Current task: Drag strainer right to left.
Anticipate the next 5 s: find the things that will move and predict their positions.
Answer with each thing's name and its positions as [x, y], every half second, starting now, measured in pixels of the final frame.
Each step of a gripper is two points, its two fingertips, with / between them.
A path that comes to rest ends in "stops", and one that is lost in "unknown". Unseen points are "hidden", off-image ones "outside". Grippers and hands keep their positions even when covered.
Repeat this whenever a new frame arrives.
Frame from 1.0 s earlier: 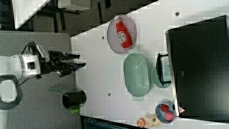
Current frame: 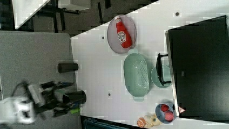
green strainer: [137, 75] [137, 75] [137, 76] [136, 76] [134, 77] [127, 77] [120, 76] [114, 77] [107, 77] [100, 77] [96, 79]
robot gripper: [73, 83]/[79, 101] [109, 79]/[113, 94] [127, 75]/[130, 90] [131, 73]/[135, 88] [133, 71]/[136, 86] [127, 72]/[129, 86] [121, 73]/[122, 86] [113, 73]/[114, 86] [105, 72]/[107, 86] [97, 72]/[100, 87] [95, 74]/[97, 86]

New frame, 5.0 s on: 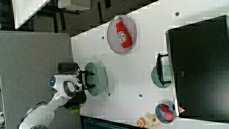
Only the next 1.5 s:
robot gripper: [95, 74]/[96, 86] [96, 76]/[97, 87] [84, 71]/[86, 83] [61, 59]/[66, 73]

